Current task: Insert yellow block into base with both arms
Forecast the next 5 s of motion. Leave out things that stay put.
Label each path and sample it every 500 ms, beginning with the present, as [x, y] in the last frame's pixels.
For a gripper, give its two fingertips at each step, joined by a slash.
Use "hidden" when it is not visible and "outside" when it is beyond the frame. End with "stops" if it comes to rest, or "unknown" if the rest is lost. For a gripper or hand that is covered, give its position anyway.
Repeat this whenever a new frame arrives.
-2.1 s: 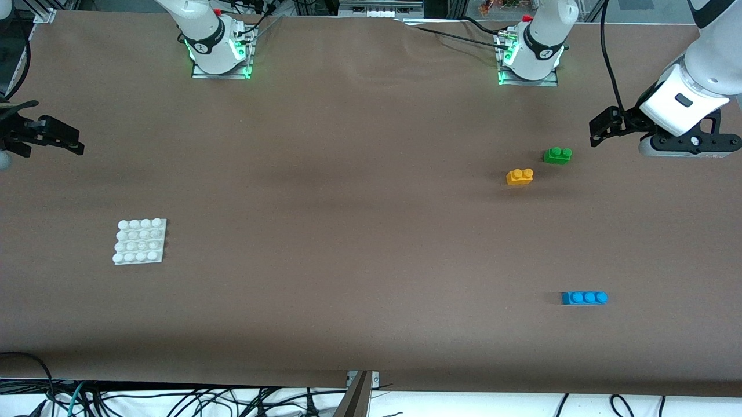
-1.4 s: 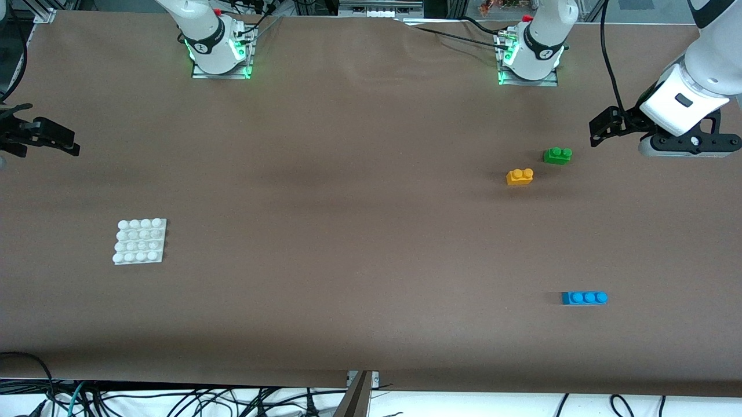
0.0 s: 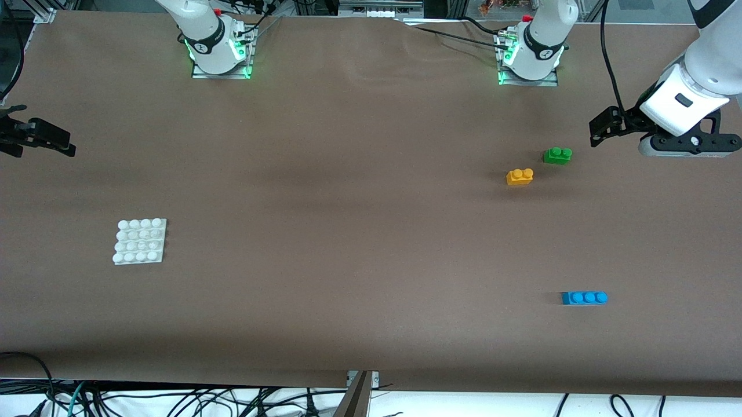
robot's right gripper: [23, 152]/[71, 152] [25, 155]/[74, 154] [27, 159]/[76, 157] [28, 159]/[77, 157] [38, 169]/[85, 168] [51, 201]/[92, 203] [80, 225]/[116, 227] [104, 234]/[136, 236] [109, 240]/[141, 242] [113, 242]/[144, 243] [115, 243]/[146, 243]

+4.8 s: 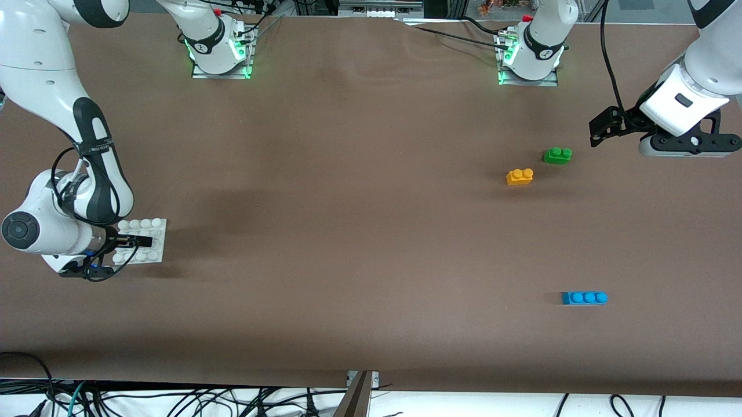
white studded base: [140, 241] [144, 243] [178, 249] [224, 250] [270, 244] [316, 233] [351, 223] [378, 214] [384, 212] stops
robot's right gripper: [115, 243]/[146, 243] [119, 246]/[151, 246] [153, 255]/[183, 252] [198, 255]/[229, 255] [245, 248]/[276, 250] [295, 234]/[325, 235] [328, 224]/[358, 227] [359, 215]/[388, 217] [363, 214]/[392, 215] [357, 221]/[389, 222] [275, 254]/[314, 249]

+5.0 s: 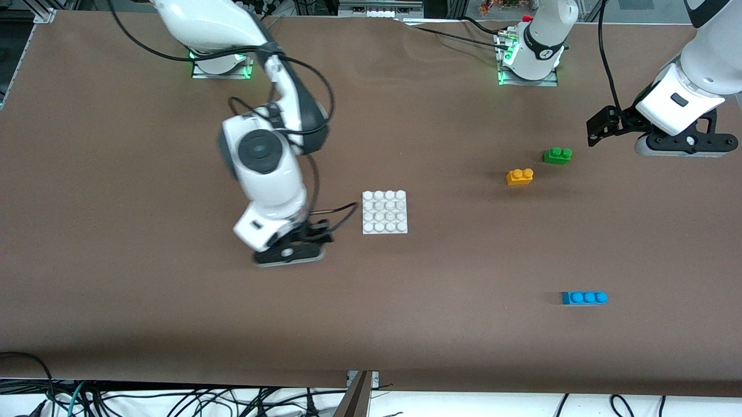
robot's left gripper: [590, 143]/[636, 144] [585, 144]/[630, 145] [557, 156]/[598, 159] [534, 169]/[569, 172] [519, 173]/[551, 176] [508, 176]/[537, 180] [505, 176]/[534, 180] [507, 179]/[527, 180] [509, 177]/[530, 178] [500, 177]/[525, 179] [407, 178]/[431, 179]
robot's right gripper: [282, 251]/[321, 247] [174, 260]/[219, 254] [89, 235]/[137, 234] outside/[34, 201] outside/[41, 187] outside/[43, 185] outside/[46, 186] stops

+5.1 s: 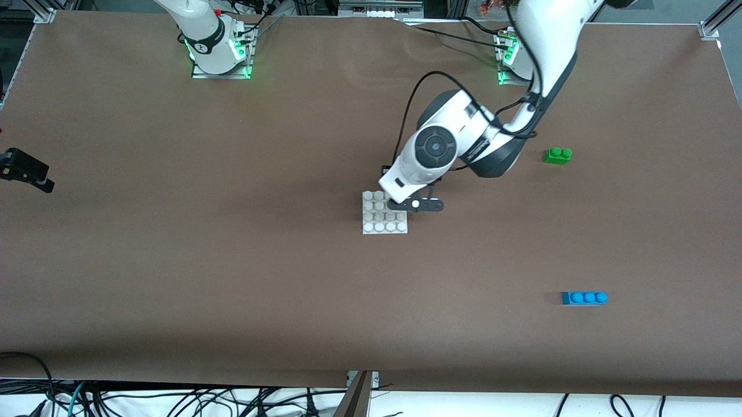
robot's left gripper: [393, 179]/[416, 180] [378, 190]/[401, 193] [376, 198]/[398, 200] [372, 203]/[394, 205] [373, 204]/[394, 206] [373, 204]/[394, 206] [373, 204]/[394, 206] [373, 202]/[395, 204] [373, 202]/[395, 204] [369, 201]/[399, 203] [372, 200]/[402, 201]

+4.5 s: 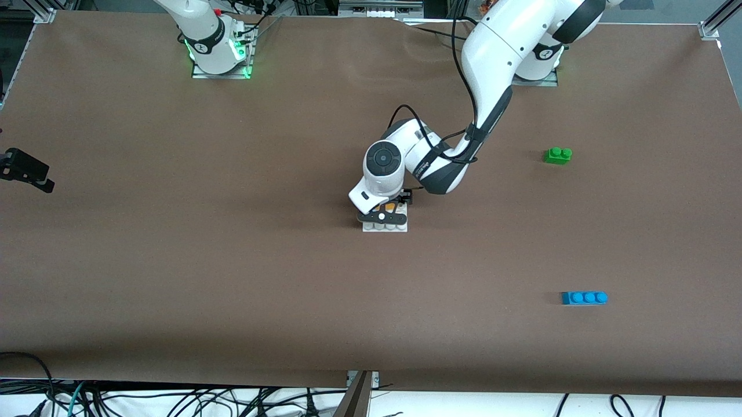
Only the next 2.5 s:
robot's left gripper: [369, 201]/[398, 203] [371, 200]/[401, 202] [414, 199]/[452, 198] [499, 173]/[544, 175] [567, 160]/[614, 162] [573, 145]/[619, 147]

